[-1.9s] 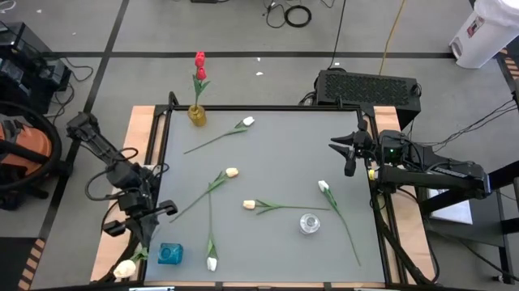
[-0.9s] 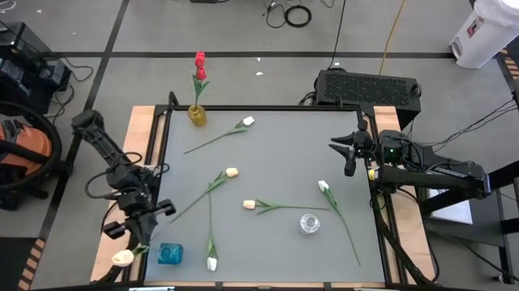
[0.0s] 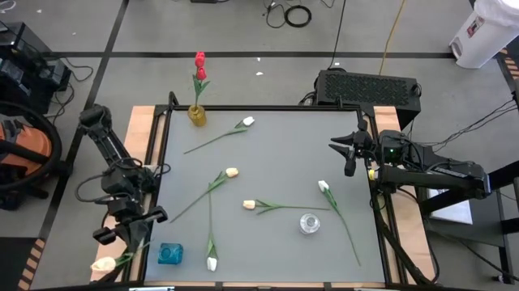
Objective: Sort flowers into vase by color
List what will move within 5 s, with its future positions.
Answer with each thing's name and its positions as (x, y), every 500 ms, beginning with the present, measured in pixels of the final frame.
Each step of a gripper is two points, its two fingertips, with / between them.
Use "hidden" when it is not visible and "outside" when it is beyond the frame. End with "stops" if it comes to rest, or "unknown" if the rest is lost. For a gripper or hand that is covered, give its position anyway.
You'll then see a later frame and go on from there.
pale yellow tulip: (121, 259) (129, 261) (131, 264) (133, 267) (136, 270) (140, 271) (145, 272) (152, 272) (153, 271) (159, 270) (166, 268)
robot's left gripper: (131, 256)/(131, 256) (139, 258)/(139, 258) (139, 259)/(139, 259) (141, 264)/(141, 264) (141, 267)/(141, 267) (148, 270)/(148, 270) (149, 271)/(149, 271) (154, 271)/(154, 271) (152, 270)/(152, 270) (156, 268)/(156, 268) (163, 270)/(163, 270)

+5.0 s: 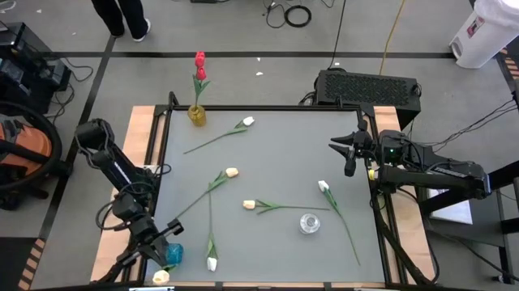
pale yellow tulip: (166, 268) (169, 271) (171, 273) (172, 273) (172, 274) (173, 274) (172, 275) stops

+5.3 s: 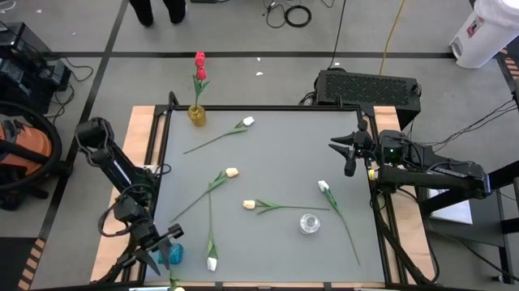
robot's left gripper: (166, 272)/(157, 277) (169, 264)/(161, 270) (161, 245)/(155, 252) (158, 251)/(152, 258) (161, 259)/(155, 266) (165, 267)/(160, 274) (171, 265)/(167, 273) (170, 268)/(165, 275) (172, 269)/(167, 276) (171, 269)/(166, 277) (175, 257)/(171, 265)

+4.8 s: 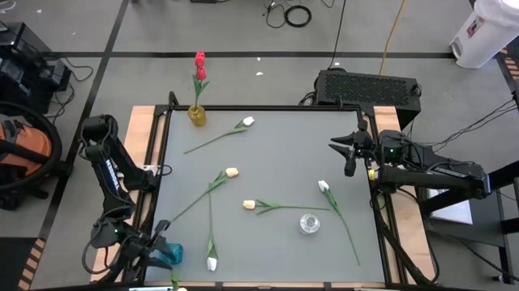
robot's left gripper: (175, 263)/(170, 271) (170, 246)/(165, 254) (168, 241)/(163, 248) (166, 244)/(160, 251) (176, 228)/(172, 235) (193, 198)/(193, 205) (206, 182)/(206, 189) (210, 167)/(212, 173) (217, 160)/(220, 166) (212, 154)/(215, 159) (209, 168)/(211, 174)

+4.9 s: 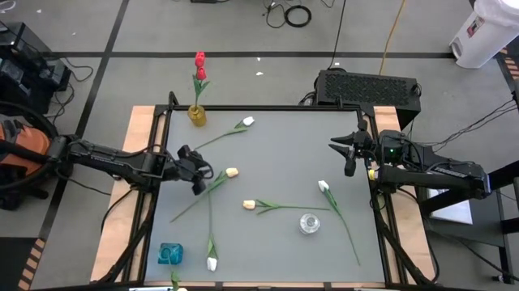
robot's left gripper: (208, 165)/(210, 170) (208, 177)/(210, 181) (206, 182)/(208, 187) (208, 188)/(210, 193) (207, 188)/(210, 192) (208, 183)/(211, 187) (211, 185)/(214, 188) (212, 186)/(215, 189) (212, 187)/(215, 190) (213, 189)/(213, 189) (220, 191)/(220, 191)

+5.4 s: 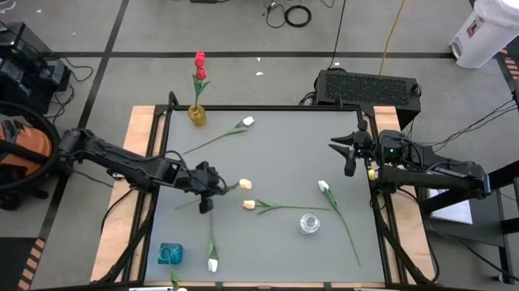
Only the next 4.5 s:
pale yellow tulip: (221, 192) (206, 180) (175, 189) (146, 204) (137, 220) (146, 233) (142, 245) (138, 255) (140, 263) (146, 266)
robot's left gripper: (222, 191)/(223, 191) (210, 180)/(210, 180) (185, 192)/(185, 193) (153, 204)/(152, 204) (148, 223)/(148, 223) (157, 234)/(157, 235) (150, 245)/(149, 245) (147, 259)/(147, 259) (149, 264)/(149, 264) (153, 266)/(152, 266)

